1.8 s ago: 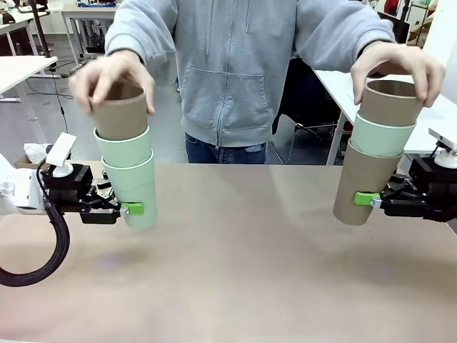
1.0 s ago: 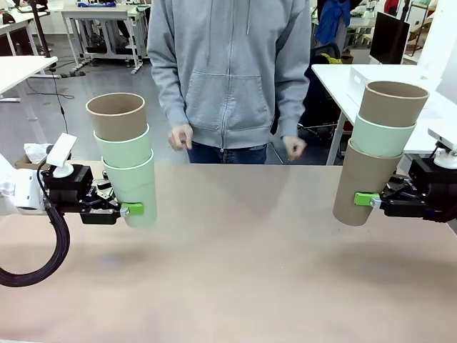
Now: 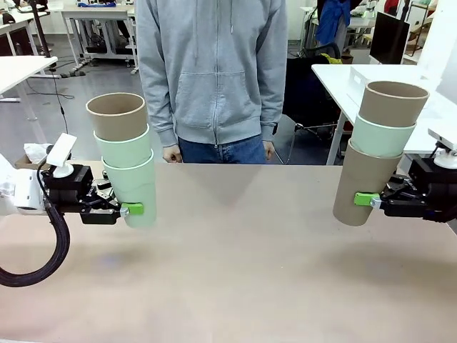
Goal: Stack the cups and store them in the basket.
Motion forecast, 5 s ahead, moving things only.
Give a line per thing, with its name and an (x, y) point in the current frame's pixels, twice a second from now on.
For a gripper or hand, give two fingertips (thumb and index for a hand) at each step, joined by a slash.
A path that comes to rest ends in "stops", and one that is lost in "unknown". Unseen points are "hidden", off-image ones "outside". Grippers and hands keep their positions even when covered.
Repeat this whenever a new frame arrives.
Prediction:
hand on the left: (180, 161)/(175, 162) (183, 164)/(178, 167) (179, 161)/(174, 163) (187, 159)/(182, 161) (205, 161)/(200, 164) (250, 147)/(246, 151) (277, 138)/(272, 142) (303, 129)/(298, 133) (348, 107)/(343, 113) (422, 67)/(423, 73) (416, 76)/(421, 81)
hand on the right: (268, 159)/(271, 157) (271, 162)/(275, 161) (268, 161)/(273, 162) (271, 155)/(274, 158) (270, 132)/(272, 130) outside outside outside outside (349, 70)/(350, 76) (354, 66)/(352, 74)

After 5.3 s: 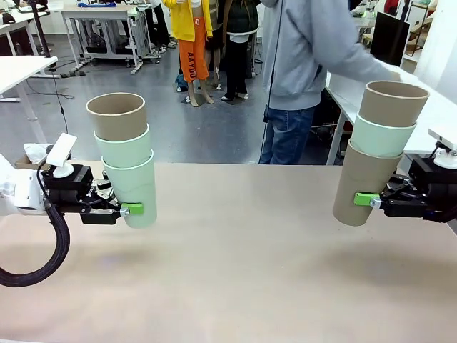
white plastic basket: (371, 82) (358, 79) (344, 76) (335, 81) (311, 99) (283, 116) (259, 134) (245, 173) (246, 194) stops
hand on the left: (398, 81)/(400, 88) (371, 78)/(370, 84) (345, 76)/(340, 80) (321, 81)/(314, 85) (275, 89)/(272, 98) (231, 98)/(232, 108) (201, 113)/(202, 119) (179, 145)/(181, 152) (174, 166)/(178, 172) stops
hand on the right: outside outside (354, 49)/(347, 58) (358, 54)/(348, 63) (349, 70)/(339, 80) (332, 88)/(324, 99) (315, 109)/(310, 120) (313, 152)/(308, 161) (318, 171)/(312, 178) stops

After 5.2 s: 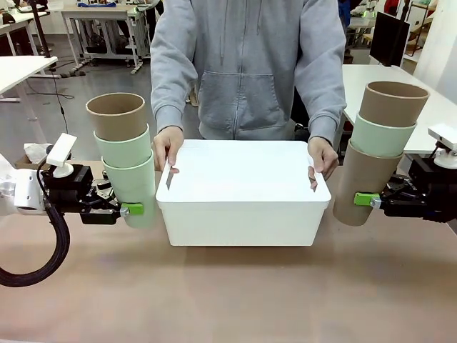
stack of two green cups and one brown cup: (126, 158) (126, 158) (126, 147) (167, 122) (207, 147) (225, 169) (238, 186) (234, 187) (228, 197) (226, 203) (222, 203)
white plastic basket: (243, 193) (243, 191) (245, 192) (245, 192) (243, 191) (240, 187) (239, 184) (240, 181) (238, 179) (238, 177) (234, 177)
hand on the left: (171, 164)/(175, 171) (170, 179)/(176, 186) (171, 185)/(178, 191) (170, 186)/(177, 191) (167, 185)/(174, 190) (165, 183)/(173, 186) (164, 179)/(171, 180) (165, 177)/(173, 178) (164, 175)/(172, 177) (165, 175)/(172, 176) (161, 168)/(168, 169)
hand on the right: (318, 170)/(312, 177) (314, 152)/(310, 158) (315, 149)/(312, 156) (314, 150)/(311, 156) (311, 149)/(310, 156) (310, 146)/(310, 156) (309, 143)/(309, 156) (311, 139)/(310, 153) (308, 139)/(307, 152) (306, 138)/(306, 152) (308, 142)/(306, 155)
robot's left gripper: (145, 207)/(151, 184) (145, 207)/(151, 184) (144, 205)/(150, 181) (161, 169)/(164, 148) (188, 186)/(190, 167) (201, 201)/(202, 183) (221, 213)/(219, 195) (224, 214)/(222, 194) (223, 206)/(223, 184) (191, 178)/(198, 159) (97, 126)/(114, 108)

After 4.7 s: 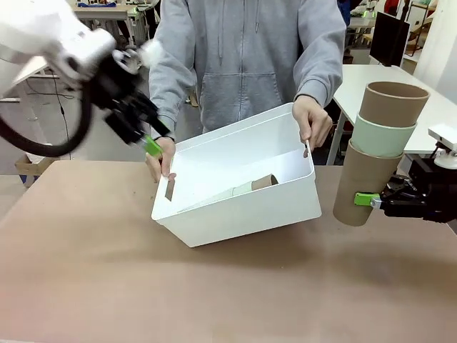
stack of two green cups and one brown cup: (226, 204) (219, 203) (219, 202) (218, 201) (217, 199) (234, 208) (244, 212) (247, 214) (251, 216) (255, 218) (258, 218)
stack of two brown cups and one green cup: (376, 151) (376, 151) (376, 151) (376, 151) (376, 151) (376, 151) (354, 140) (317, 120) (280, 100) (262, 134) (253, 154)
white plastic basket: (239, 177) (231, 177) (229, 177) (226, 177) (224, 177) (224, 178) (226, 178) (229, 179) (232, 179) (236, 181) (239, 181)
hand on the left: (166, 175)/(173, 176) (158, 163)/(165, 165) (158, 150)/(163, 153) (158, 136)/(161, 142) (159, 123)/(159, 130) (162, 120)/(162, 128) (165, 118)/(164, 127) (167, 118)/(166, 126) (170, 117)/(169, 125) (175, 119)/(174, 127) (175, 121)/(174, 129)
hand on the right: (306, 137)/(306, 152) (309, 145)/(306, 157) (309, 157)/(303, 164) (308, 169)/(300, 171) (308, 181)/(297, 178) (309, 186)/(298, 183) (311, 189)/(300, 185) (315, 189)/(303, 185) (319, 189)/(306, 186) (322, 192)/(309, 190) (325, 189)/(311, 189)
robot's left gripper: (163, 156)/(174, 138) (64, 116)/(84, 97) (54, 116)/(73, 96) stops
robot's right gripper: (343, 180)/(353, 198) (343, 180)/(353, 198) (343, 180)/(353, 198) (343, 180)/(353, 198) (343, 180)/(353, 198) (343, 180)/(353, 198) (349, 165)/(354, 180) (337, 132)/(332, 143) (294, 122)/(282, 136) (284, 150)/(272, 169) (277, 166)/(267, 188)

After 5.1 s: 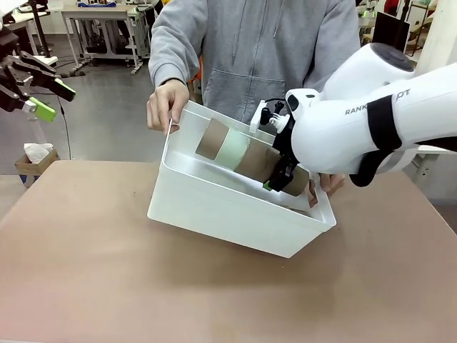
stack of two green cups and one brown cup: (259, 218) (260, 216) (261, 214) (258, 218) (259, 217) (260, 213) (262, 204) (263, 197) (264, 189) (260, 174) (254, 145)
stack of two brown cups and one green cup: (251, 157) (245, 161) (239, 166) (241, 175) (243, 180) (246, 182) (249, 177) (252, 172) (256, 167) (253, 156) (247, 134)
white plastic basket: (239, 182) (239, 180) (239, 179) (238, 183) (239, 183) (238, 180) (238, 176) (241, 172) (243, 169) (241, 156) (238, 134)
hand on the left: (175, 121)/(174, 129) (174, 120)/(173, 128) (173, 119)/(172, 126) (172, 126)/(171, 134) (173, 126)/(172, 134) (168, 129)/(168, 136) (161, 133)/(164, 140) (162, 134)/(166, 141) (163, 135)/(167, 141) (164, 123)/(168, 130) (173, 104)/(175, 111)
hand on the right: (326, 189)/(312, 188) (326, 187)/(313, 190) (327, 186)/(314, 191) (322, 189)/(309, 188) (324, 187)/(310, 186) (324, 178)/(311, 179) (325, 161)/(314, 166) (327, 152)/(317, 157) (328, 142)/(319, 149) (323, 132)/(315, 139) (309, 110)/(301, 117)
robot's right gripper: (275, 167)/(265, 189) (266, 170)/(258, 193) (263, 170)/(255, 194) (260, 160)/(251, 187) (269, 142)/(263, 166) (340, 98)/(338, 121) (401, 122)/(407, 143) (404, 131)/(410, 154) stops

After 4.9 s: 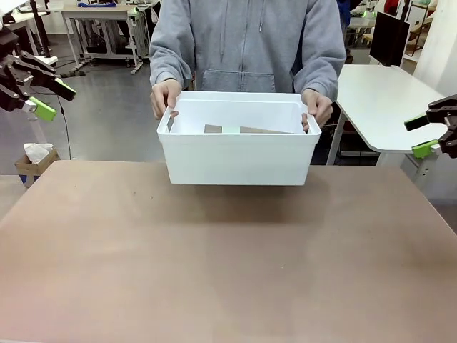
stack of two green cups and one brown cup: (256, 149) (249, 129) (263, 116) (311, 97) (348, 77) (370, 74) (386, 84) hidden hidden hidden hidden
stack of two brown cups and one green cup: (248, 138) (241, 118) (249, 107) (303, 89) (350, 69) (369, 68) (384, 77) (390, 82) stops
white plastic basket: (239, 137) (235, 120) (251, 112) (304, 94) (346, 74) (367, 70) (385, 79) (392, 84) stops
hand on the left: (171, 106)/(174, 114) (177, 94)/(179, 101) (192, 89)/(193, 96) (266, 86)/(262, 90) (343, 72)/(336, 77) (381, 66)/(376, 71) (402, 76)/(397, 80) (387, 91)/(382, 96) (349, 110)/(343, 116) (315, 128)/(310, 134) (292, 134)/(286, 137)
hand on the right: (313, 113)/(305, 120) (293, 98)/(287, 105) (300, 86)/(293, 93) (338, 65)/(331, 74) (358, 44)/(350, 53) (356, 44)/(348, 51) (374, 54)/(366, 59) outside outside outside outside

